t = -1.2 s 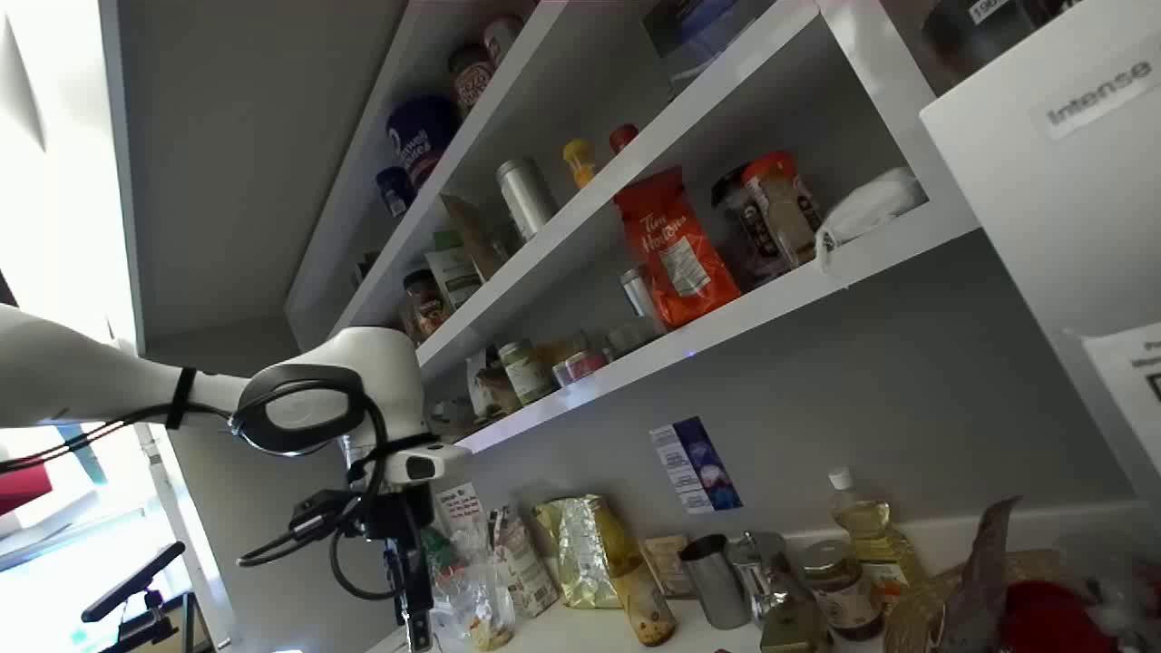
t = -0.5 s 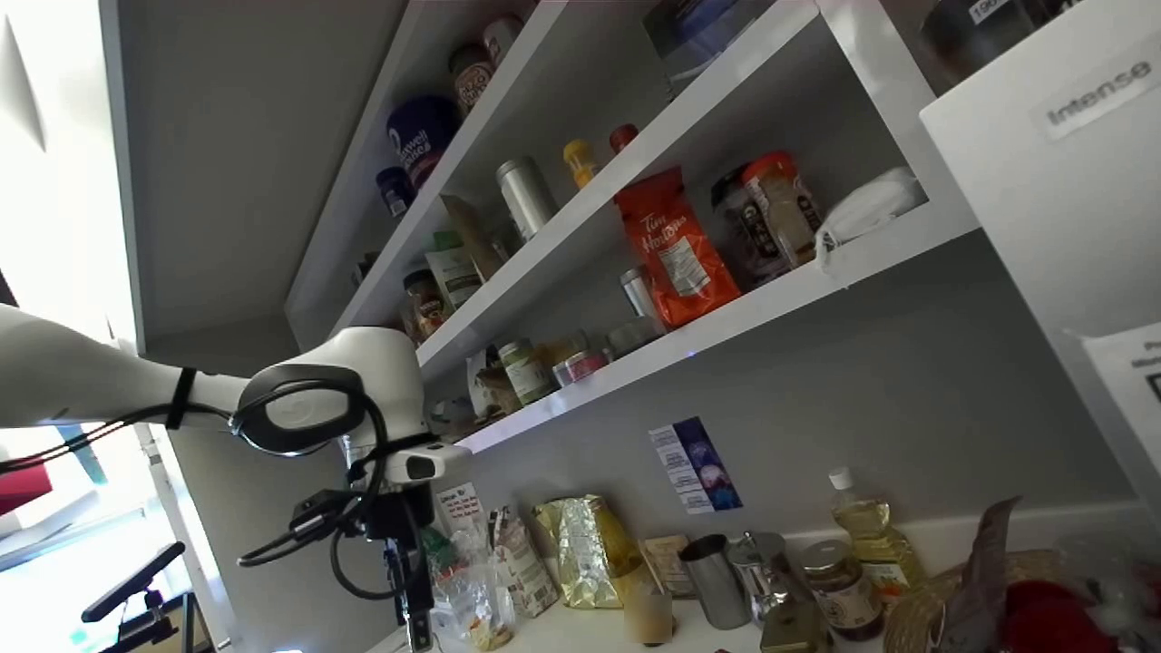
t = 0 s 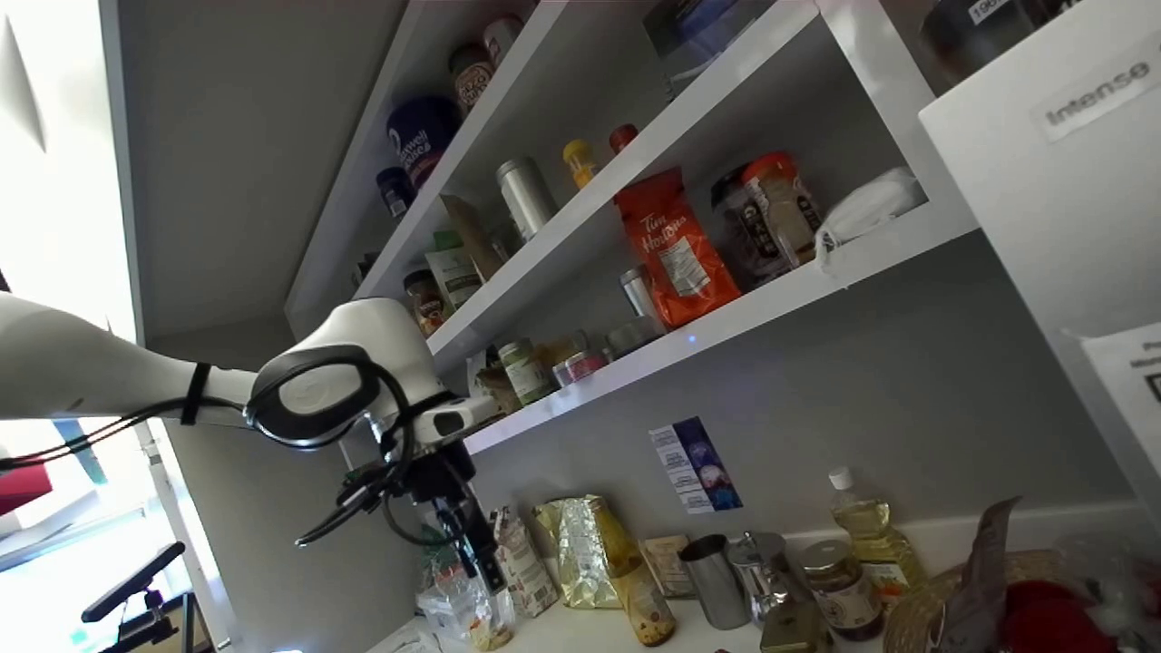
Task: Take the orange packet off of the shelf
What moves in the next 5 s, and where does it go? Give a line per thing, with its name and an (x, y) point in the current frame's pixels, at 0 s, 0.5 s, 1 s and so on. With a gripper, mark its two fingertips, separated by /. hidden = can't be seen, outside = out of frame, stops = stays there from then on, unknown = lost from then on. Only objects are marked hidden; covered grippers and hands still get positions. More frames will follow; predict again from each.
orange Tim Hortons packet: (675, 250) (675, 250) (675, 250) (675, 250) (675, 250) (675, 250) (674, 254) (671, 259) (643, 301) (592, 378) (508, 516)
gripper: (501, 594)/(481, 579) (563, 441)/(542, 451) (583, 341)/(566, 367) (635, 282)/(616, 316) (656, 264)/(631, 296) (679, 265)/(651, 293) (693, 282)/(676, 297) (683, 290)/(682, 291) (662, 298)/(661, 299) (597, 398)/(596, 399) (502, 555)/(501, 555)

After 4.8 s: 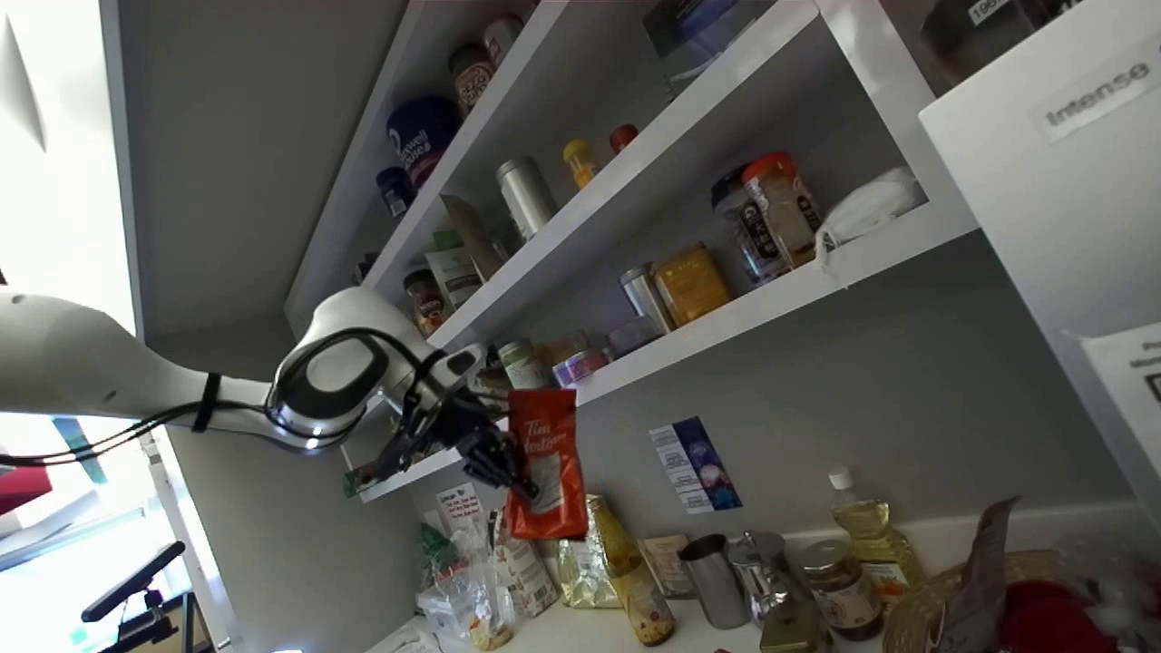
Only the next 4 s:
orange Tim Hortons packet: (544, 464) (476, 559) (454, 603) (460, 626) (471, 629) (477, 635) (476, 640) (465, 647) (464, 648)
gripper: (540, 501)/(539, 502) (457, 605)/(456, 606) (455, 629)/(454, 629) outside (472, 650)/(471, 651) outside outside outside outside

